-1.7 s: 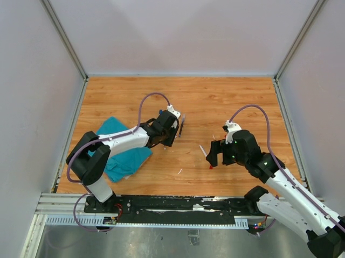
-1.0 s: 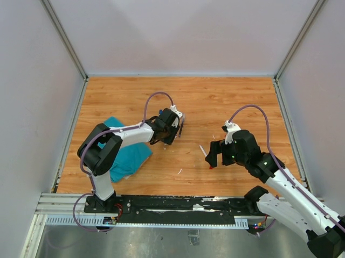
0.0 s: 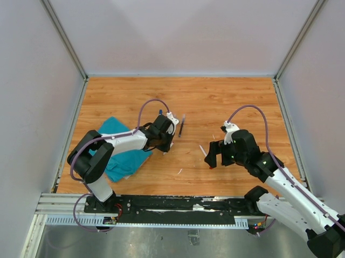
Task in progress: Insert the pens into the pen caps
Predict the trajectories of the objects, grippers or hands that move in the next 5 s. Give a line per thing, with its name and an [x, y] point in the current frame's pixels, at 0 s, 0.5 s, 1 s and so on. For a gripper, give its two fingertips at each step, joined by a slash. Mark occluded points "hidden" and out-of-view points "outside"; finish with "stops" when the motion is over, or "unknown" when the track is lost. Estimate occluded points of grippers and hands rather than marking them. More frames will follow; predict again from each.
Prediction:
white pen: [168, 149] [183, 155] [193, 159] [196, 160] [197, 158] [200, 153] [201, 151] [194, 156] [182, 165] [185, 158] [188, 153]
robot's left gripper: [169, 149]/[170, 149] [182, 156]/[183, 157] [194, 159]/[195, 160] [196, 159]/[197, 160] [196, 158]/[197, 159] [195, 157]/[198, 159] [188, 145]/[194, 149] [174, 135]/[180, 138] [170, 137]/[177, 139] [169, 136]/[177, 139] [180, 137]/[188, 141]
robot's right gripper: [205, 159]/[222, 154] [204, 151]/[220, 149] [196, 147]/[203, 149] [197, 149]/[200, 150] [197, 150]/[200, 152] [198, 151]/[199, 151] [204, 142]/[205, 141] [190, 153]/[190, 152] [177, 168]/[177, 167] [180, 164]/[180, 163] [183, 161]/[182, 160]

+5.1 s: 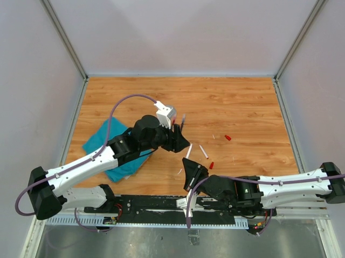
white pen: [188, 152] [189, 152] [190, 151] [190, 151] [191, 151] [188, 147] [182, 144] [177, 143] [175, 141] [175, 142] [180, 142]
robot's left gripper: [181, 140]/[190, 143] [185, 145]/[192, 149] [190, 152]/[194, 154] [193, 155]/[194, 155] [193, 154]/[194, 155] [192, 152]/[193, 152] [184, 146]/[185, 146] [177, 142]/[178, 142] [176, 143]/[177, 143] [177, 141]/[179, 142] [182, 142]/[183, 143]
robot's right gripper: [183, 160]/[182, 159] [184, 160]/[183, 159] [184, 159]/[183, 159] [184, 160]/[183, 159] [185, 160]/[183, 159] [186, 162]/[181, 159] [179, 168]/[179, 161] [193, 146]/[202, 135] [198, 134]/[208, 127] [193, 134]/[201, 132] [193, 132]/[197, 132]

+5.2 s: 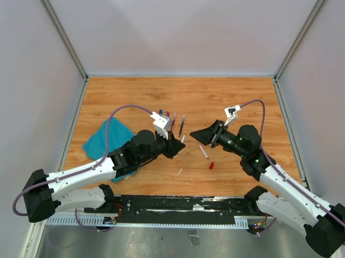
robot's right gripper: [191, 133]/[194, 133] [185, 139]/[188, 139] [183, 140]/[185, 141] [182, 140]/[182, 140] [182, 140]/[183, 140] [186, 136]/[186, 136] [186, 139]/[187, 139] [188, 138]/[189, 137] [188, 138]/[191, 137] [203, 143]/[212, 142] [210, 158]/[219, 157]

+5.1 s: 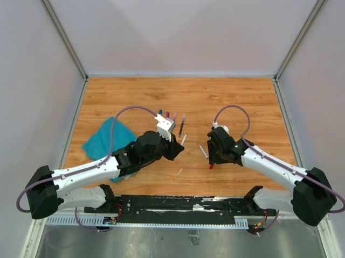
white pen: [183, 141] [183, 141] [182, 141] [175, 140] [169, 139] [162, 137] [157, 132] stops
red pen cap: [211, 166] [211, 166] [211, 166] hidden hidden hidden hidden hidden hidden [187, 176] [187, 176]
robot's left gripper: [183, 147]/[183, 147] [183, 146]/[183, 147] [182, 146]/[183, 146] [174, 138]/[175, 139] [169, 137]/[170, 137] [164, 136]/[166, 137] [158, 137]/[159, 137] stops
robot's right gripper: [211, 160]/[219, 160] [209, 165]/[216, 165] [212, 165]/[214, 165] [203, 151]/[205, 150] [187, 171]/[187, 169] [188, 177]/[187, 175] [188, 179]/[186, 176] [188, 177]/[184, 170] [185, 175]/[185, 166] [181, 160]/[190, 155] [181, 152]/[193, 153]

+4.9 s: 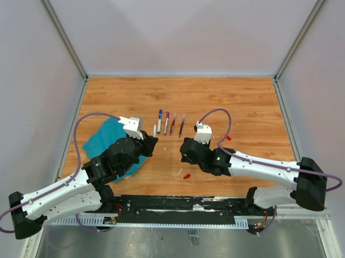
white pen: [154, 132] [154, 132] [155, 133] [155, 134] [155, 137] [156, 139] [157, 139] [161, 140] [165, 139] [168, 137] [170, 136]
red pen cap: [187, 176] [187, 176] [187, 176] [187, 176] [187, 176] [187, 177] [187, 177] [195, 164] [201, 155] hidden [204, 130]
robot's left gripper: [156, 137]/[157, 137] [156, 137]/[157, 138] [156, 138]/[157, 138] [156, 139]/[157, 139] [156, 142]/[157, 143] [157, 144]/[158, 145] [158, 144]/[159, 145] [161, 145]/[162, 146] [166, 144]/[167, 145] [168, 142]/[169, 142] [169, 140]/[170, 141]
robot's right gripper: [183, 153]/[195, 153] [180, 154]/[193, 155] [181, 155]/[193, 157] [184, 163]/[196, 166] [184, 170]/[194, 174] [186, 174]/[192, 177] [187, 176]/[189, 177] [192, 159]/[193, 160] [201, 144]/[202, 144] [206, 135]/[208, 135] [204, 133]/[206, 133]

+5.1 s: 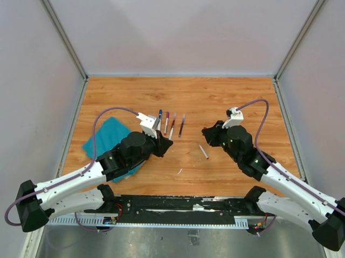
white pen: [170, 135] [179, 141] stops
red pen cap: [204, 130] [202, 125] [196, 120] [191, 119] [187, 119] [186, 120] [185, 123] [185, 124] [184, 125] stops
robot's left gripper: [171, 141]/[172, 141] [180, 147]/[181, 147] stops
robot's right gripper: [204, 129]/[206, 129] [202, 123]/[204, 123] [194, 118]/[195, 118] [191, 118]/[192, 118] [187, 117]/[188, 117] [186, 119]/[186, 119] [185, 121]/[186, 121] [184, 123]/[185, 122] [184, 124]/[185, 124] stops

